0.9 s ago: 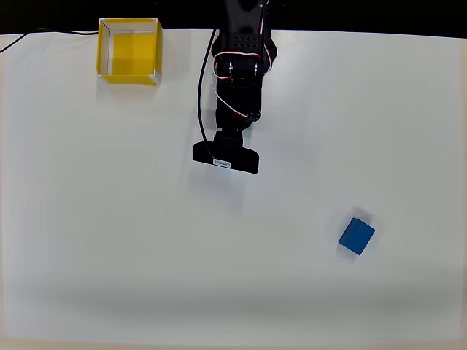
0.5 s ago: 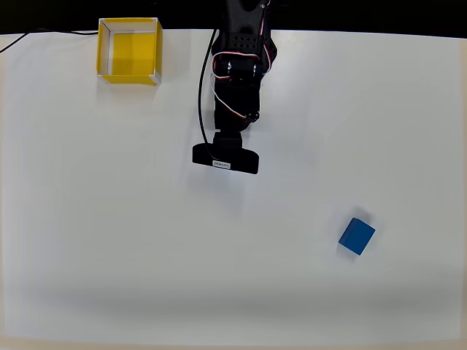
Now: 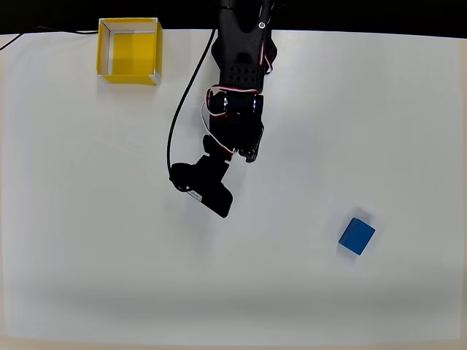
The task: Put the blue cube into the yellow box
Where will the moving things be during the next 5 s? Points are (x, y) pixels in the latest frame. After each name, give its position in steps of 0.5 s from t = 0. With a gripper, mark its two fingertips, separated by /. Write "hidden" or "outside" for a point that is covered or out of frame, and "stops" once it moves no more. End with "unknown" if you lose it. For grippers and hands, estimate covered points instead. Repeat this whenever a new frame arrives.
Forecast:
blue cube: (357, 236) (357, 236) (357, 236) (357, 236) (357, 236) (358, 236) (355, 230) (354, 229) (233, 223) (119, 164) (61, 30)
gripper: (231, 154)/(242, 158) (235, 232)/(263, 256) (285, 257)/(333, 284) (329, 236)/(375, 257) (333, 227)/(375, 248) (337, 233)/(368, 248) (345, 235)/(364, 242) (349, 232)/(369, 233) (250, 269)/(274, 272) (71, 158)/(87, 177) (54, 21)/(53, 44)

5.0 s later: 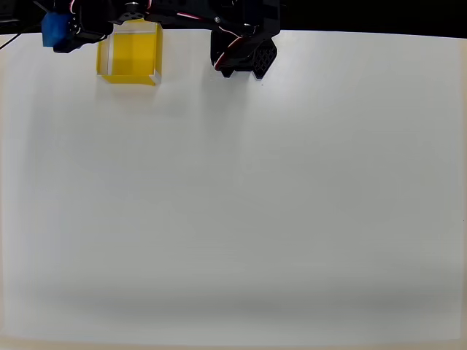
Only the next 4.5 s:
blue cube: (61, 30) (101, 35) (115, 44) (132, 54) (135, 58) stops
gripper: (54, 21)/(53, 44) (96, 27)/(93, 47) (111, 37)/(109, 56) (130, 45)/(128, 63) (135, 41)/(131, 75) (117, 30)/(114, 69) (88, 56)/(97, 102) (175, 157)/(211, 175) (232, 156)/(250, 156) (235, 138)/(235, 138)

